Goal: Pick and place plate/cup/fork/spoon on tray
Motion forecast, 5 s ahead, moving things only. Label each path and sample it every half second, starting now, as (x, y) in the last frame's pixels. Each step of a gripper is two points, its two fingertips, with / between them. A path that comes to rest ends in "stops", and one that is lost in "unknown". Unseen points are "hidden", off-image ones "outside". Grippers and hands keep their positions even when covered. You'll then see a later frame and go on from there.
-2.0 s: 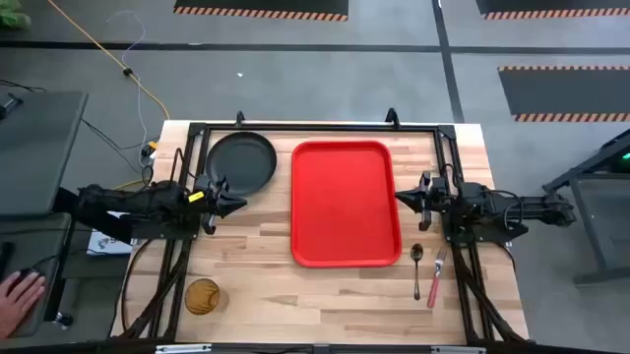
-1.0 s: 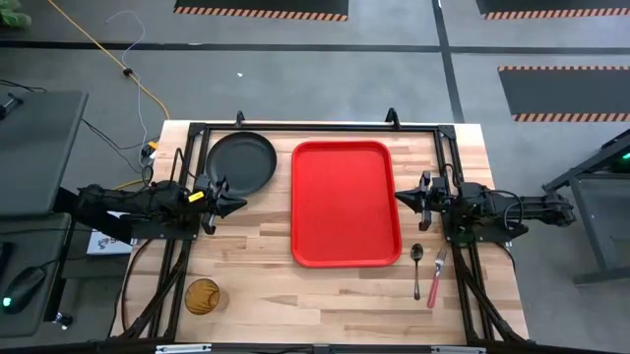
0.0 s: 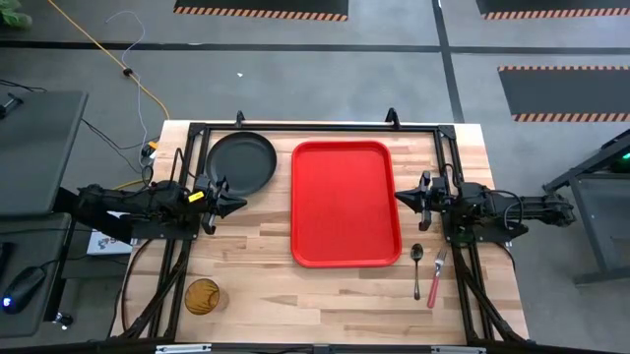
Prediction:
robot's right gripper: (394, 195)/(394, 195) (394, 195)/(394, 195) (394, 195)/(394, 195) (394, 195)/(394, 195) (394, 195)/(394, 195) (394, 195)/(394, 195) (405, 174)/(405, 174) (399, 168)/(399, 166) (422, 246)/(431, 239) (416, 246)/(427, 241) (415, 251)/(423, 244)

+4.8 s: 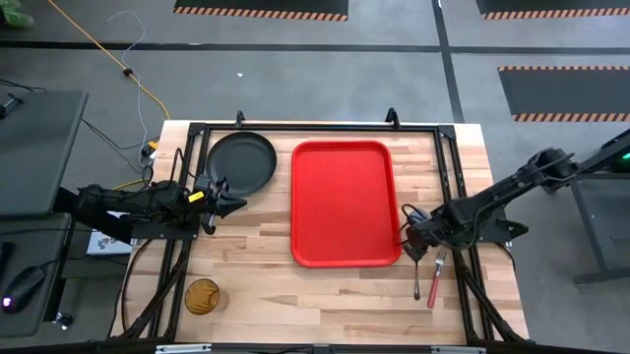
dark metal spoon: (416, 270) (415, 264) (417, 270) (406, 268) (377, 252) (359, 226) (348, 193) (338, 160) stops
robot's right gripper: (414, 249)/(423, 242) (419, 248)/(422, 245) (421, 247)/(421, 247) (421, 248)/(421, 248) (396, 243)/(396, 243) (371, 173)/(371, 173) (363, 155)/(363, 155) (358, 158)/(358, 158) (356, 157)/(356, 157) (354, 158)/(359, 161) (364, 174)/(372, 173)

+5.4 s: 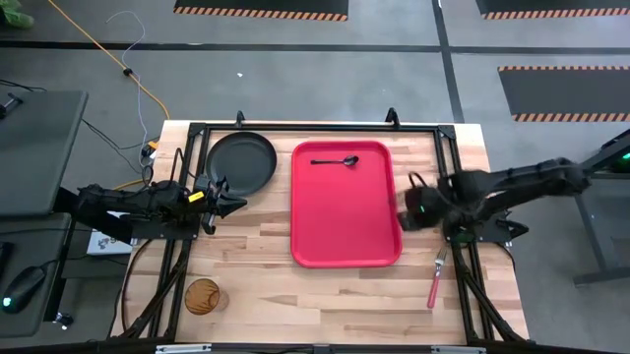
pink-handled fork: (436, 278) (436, 278) (436, 278) (430, 277) (424, 276) (421, 275) (407, 269) (376, 231) (346, 176) (337, 165) (337, 166)
robot's right gripper: (408, 230)/(418, 228) (434, 256)/(447, 254) (433, 281)/(444, 278) (423, 283)/(431, 277) (417, 280)/(425, 275) (416, 279)/(421, 277) (438, 287)/(439, 286) (367, 239)/(367, 239) (337, 169)/(337, 169) (325, 165)/(326, 166) (333, 170)/(333, 171)

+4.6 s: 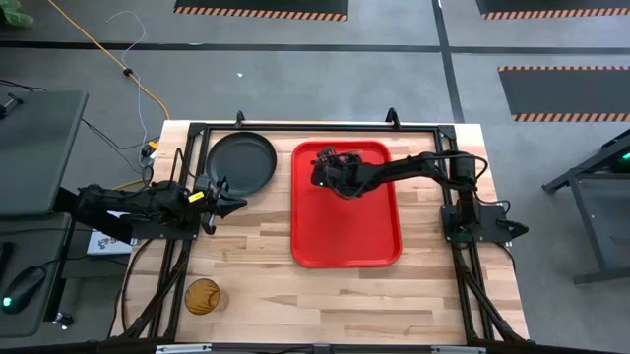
pink-handled fork: (337, 164) (337, 166) (339, 168) (349, 174) (343, 179) (304, 184) (290, 184) (284, 183) (284, 183) (287, 182) (291, 183)
robot's left gripper: (246, 203)/(246, 203) (246, 203)/(246, 203) (246, 203)/(246, 203) (242, 192)/(242, 192) (235, 161)/(234, 162) (273, 171)/(272, 183) (285, 175)/(285, 189) (287, 178)/(288, 186) (288, 178)/(289, 179) (276, 177)/(276, 177) (287, 188)/(287, 189)
robot's right gripper: (329, 166)/(330, 166) (333, 170)/(334, 171) (339, 172)/(340, 172) (347, 183)/(347, 182) (341, 188)/(341, 188) (304, 201)/(304, 201) (289, 204)/(289, 203) (289, 200)/(289, 199) (289, 197)/(289, 196) (304, 190)/(306, 182) (302, 179)/(307, 178)

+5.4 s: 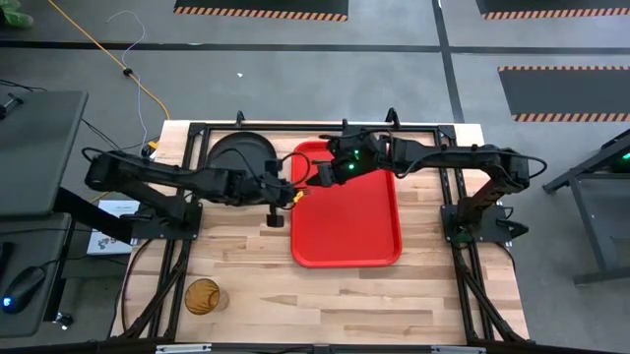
pink-handled fork: (297, 186) (299, 187) (299, 186) (300, 186) (321, 181) (349, 175) (351, 185) (320, 201) (303, 213) (296, 223) (296, 225)
robot's left gripper: (297, 191)/(297, 192) (301, 188)/(301, 189) (301, 186)/(301, 187) (301, 186)/(301, 187) (299, 182)/(301, 192) (296, 176)/(299, 194) (302, 167)/(304, 179) (298, 180)/(292, 177) (283, 212)/(276, 204) (277, 230)/(269, 221) (276, 237)/(268, 229)
robot's right gripper: (307, 183)/(314, 182) (307, 187)/(313, 186) (307, 183)/(312, 183) (309, 183)/(310, 183) (325, 179)/(326, 179) (359, 173)/(359, 173) (371, 186)/(371, 186) (344, 198)/(344, 198) (344, 204)/(344, 204) (335, 213)/(335, 213) (334, 209)/(334, 209)

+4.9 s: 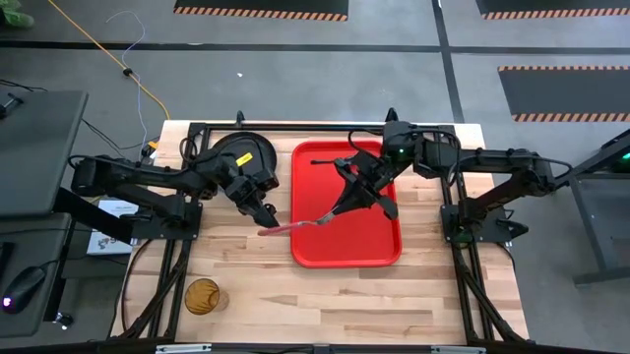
pink-handled fork: (295, 224) (297, 226) (295, 233) (293, 232) (293, 230) (296, 216) (304, 175) (306, 150) (336, 168) stops
robot's left gripper: (278, 233)/(270, 224) (275, 246)/(268, 239) (279, 247)/(274, 242) (276, 246)/(274, 245) (275, 243)/(273, 242) (275, 227)/(273, 226) (292, 193)/(291, 194) (290, 158)/(292, 161) (318, 167)/(319, 171) stops
robot's right gripper: (335, 211)/(335, 211) (336, 213)/(336, 213) (332, 218)/(332, 218) (331, 217)/(331, 217) (330, 212)/(329, 211) (347, 200)/(341, 194) (365, 187)/(368, 179) (368, 182)/(372, 173) (384, 163)/(389, 155) (388, 158)/(394, 150) (387, 155)/(392, 147)

